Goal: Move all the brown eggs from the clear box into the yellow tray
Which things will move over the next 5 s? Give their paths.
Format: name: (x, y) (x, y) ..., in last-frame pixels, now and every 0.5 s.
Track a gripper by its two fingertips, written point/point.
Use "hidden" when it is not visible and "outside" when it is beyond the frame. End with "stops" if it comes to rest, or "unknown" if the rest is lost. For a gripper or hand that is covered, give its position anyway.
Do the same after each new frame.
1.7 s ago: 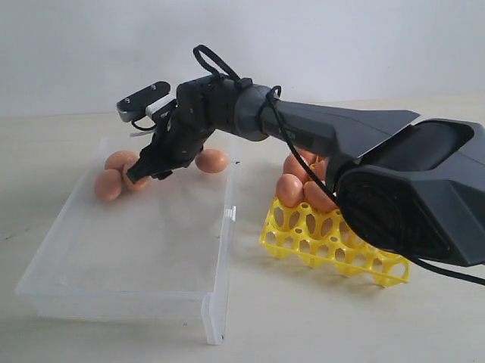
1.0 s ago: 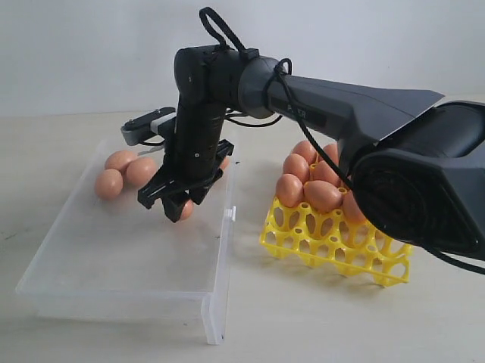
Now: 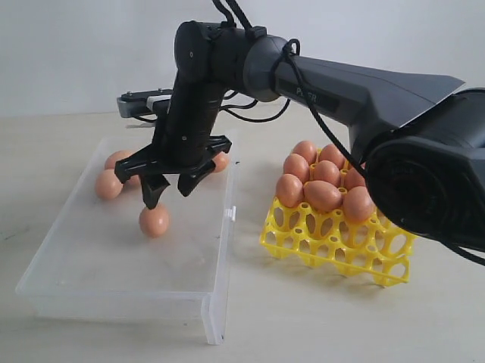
brown egg: (154, 221) (128, 224) (103, 227) (88, 230) (88, 231) (92, 228) (90, 204) (86, 165) (84, 141) hidden (281, 110)
robot's right gripper: (149, 203)/(183, 192) (106, 205)/(144, 196) (70, 206)/(111, 197) (72, 233)/(111, 228) (66, 218)/(106, 217) (74, 223)/(110, 221) (78, 215)/(111, 209) (63, 153)/(97, 141) (59, 107)/(96, 95) (134, 98)/(172, 81) (295, 111)/(337, 94)

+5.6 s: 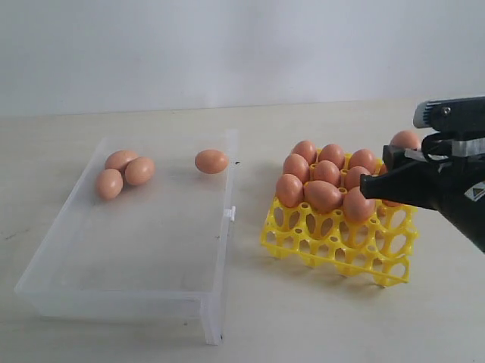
brown egg: (405, 147) (388, 183) (392, 189) (391, 201) (397, 206) (400, 205) (403, 194) (395, 194) (392, 196) stops
robot's right gripper: (384, 152)/(426, 148) (367, 187)/(404, 182) (372, 194)/(410, 190) (377, 200)/(414, 196) (382, 208)/(419, 204) (384, 206)/(421, 203) (388, 193)/(426, 190) (378, 197)/(414, 194) (374, 199)/(410, 196) stops

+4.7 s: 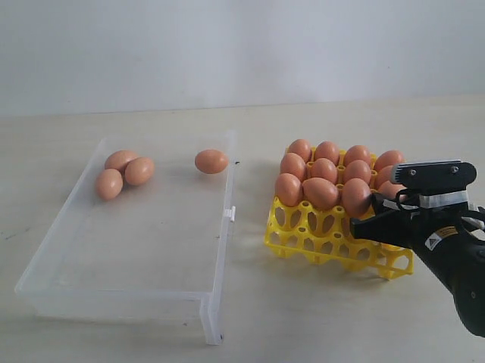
robot's right gripper: (374, 200)/(410, 196) (372, 200)/(413, 196) (370, 193)/(414, 190) (375, 178)/(420, 176) (381, 163)/(427, 163) (395, 125)/(439, 128) (390, 89)/(425, 95) (369, 80)/(371, 80) (319, 97)/(319, 97) (212, 134)/(217, 131) (130, 134)/(157, 120)

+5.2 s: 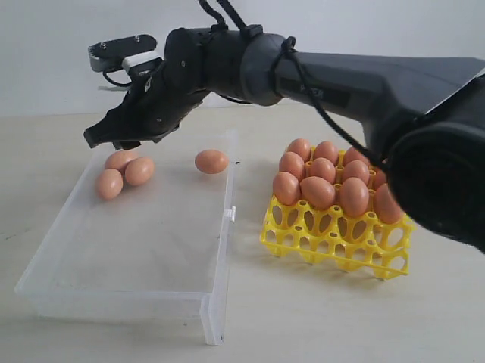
brown egg: (139, 171) (139, 171) (139, 171) (139, 171) (139, 172) (139, 172) (139, 173) (114, 140) (92, 114) (154, 96) hidden
robot's right gripper: (116, 143)/(145, 132) (103, 161)/(143, 153) (118, 166)/(156, 159) (124, 165)/(161, 161) (124, 171)/(160, 169) (124, 171)/(159, 169) (125, 174)/(155, 169) (78, 144)/(112, 133) (70, 107)/(107, 95) (122, 111)/(159, 96) (214, 146)/(251, 129)

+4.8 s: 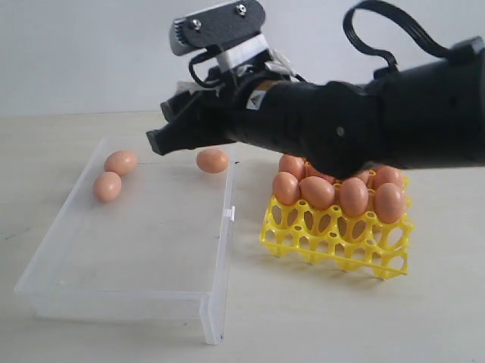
brown egg: hidden (281, 157) (287, 174) (288, 179) (286, 173) hidden hidden hidden hidden (289, 206) (288, 207)
robot's right gripper: (169, 114)/(207, 97) (271, 166)/(308, 154) (262, 182)/(297, 169) (273, 181)/(308, 169) (261, 182)/(294, 166) (265, 181)/(298, 163) (261, 187)/(292, 169) (264, 206)/(292, 184) (264, 206)/(292, 185) (267, 199)/(298, 178) (266, 203)/(297, 182)

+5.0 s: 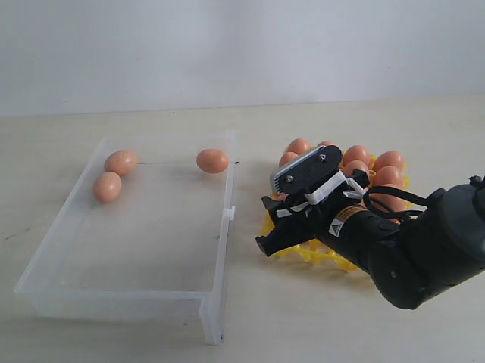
robot's right gripper: (266, 203)/(297, 182) (263, 203)/(295, 183) (262, 194)/(296, 172) (262, 192)/(297, 170) (263, 170)/(300, 149) (270, 92)/(312, 76) (244, 68)/(244, 68) (132, 126)/(132, 126) (88, 168)/(119, 159) (90, 167)/(123, 163) (94, 169)/(128, 165)

